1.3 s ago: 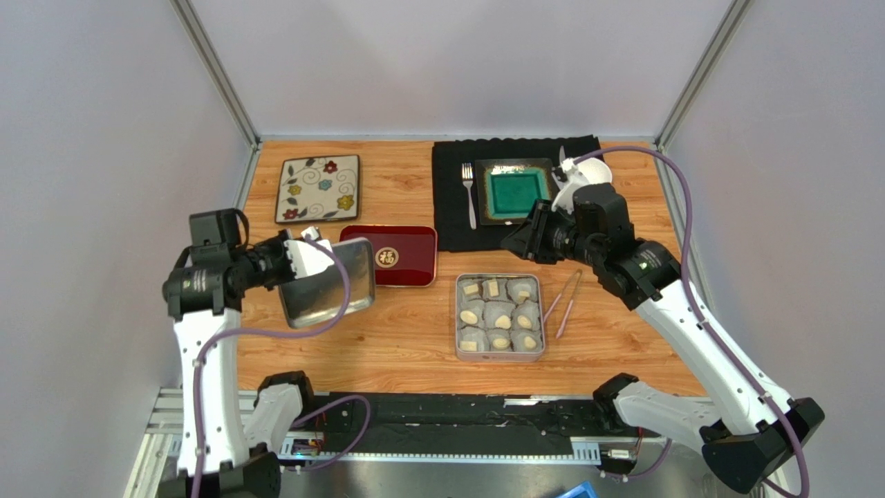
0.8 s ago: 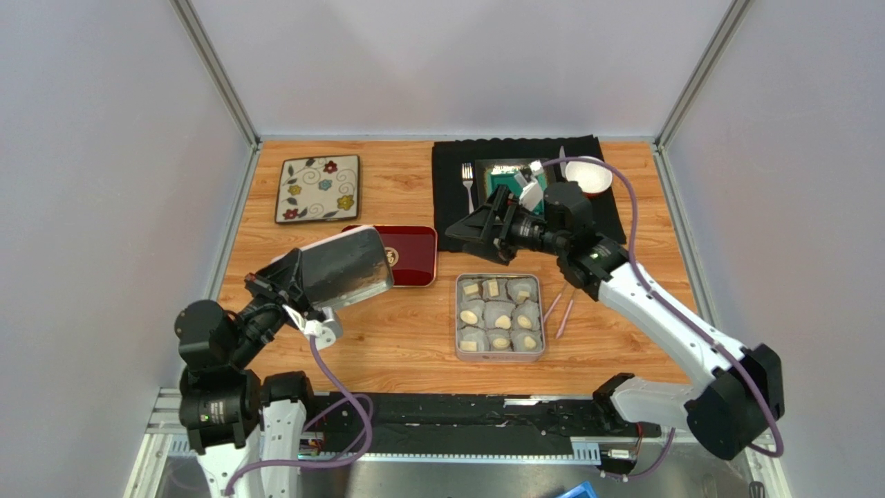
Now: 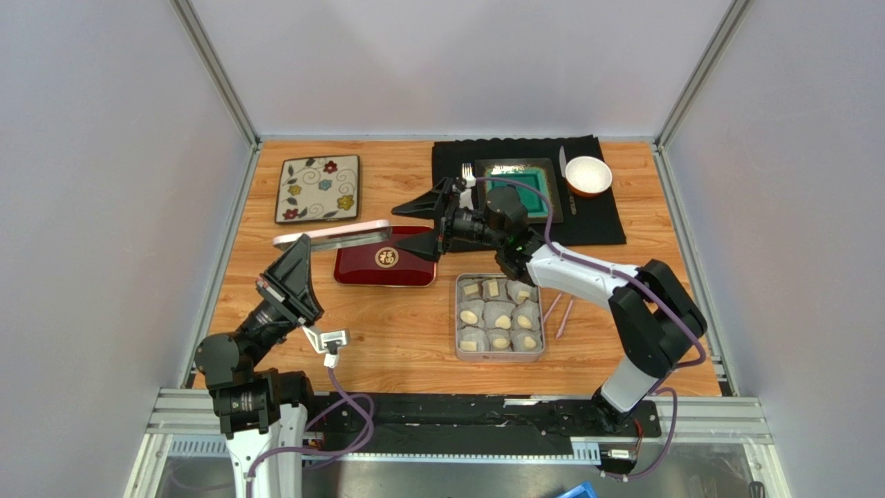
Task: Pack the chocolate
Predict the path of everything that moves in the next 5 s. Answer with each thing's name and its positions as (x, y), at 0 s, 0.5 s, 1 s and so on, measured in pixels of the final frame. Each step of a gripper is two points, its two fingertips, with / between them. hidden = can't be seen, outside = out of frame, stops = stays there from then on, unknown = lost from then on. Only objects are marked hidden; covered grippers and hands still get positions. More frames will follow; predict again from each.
pink tin lid with rabbit picture: (333, 235) (337, 223) (378, 214) (492, 239) (496, 282) (500, 299) stops
robot's left gripper: (307, 235)/(307, 235) (310, 237)/(310, 237) (298, 221)/(313, 244) (338, 302)/(355, 336) (354, 299)/(369, 327) (354, 290)/(369, 318) (354, 283)/(369, 312) stops
robot's right gripper: (393, 210)/(394, 240) (357, 209)/(357, 220) (390, 196)/(390, 199) (506, 241)/(507, 242) (506, 289)/(507, 290) (514, 303)/(519, 307) (527, 321)/(544, 331) (545, 293)/(570, 305) (577, 268)/(579, 270) (557, 257)/(568, 265) (532, 260)/(543, 267)

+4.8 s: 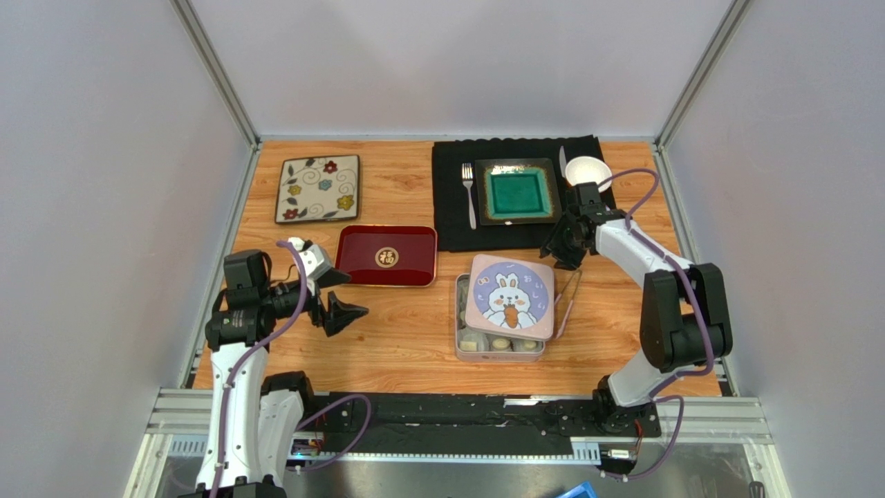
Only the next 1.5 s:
robot's right gripper: (542, 256)/(553, 264) (522, 262)/(534, 269) (530, 255)/(544, 262) (528, 240)/(563, 246)

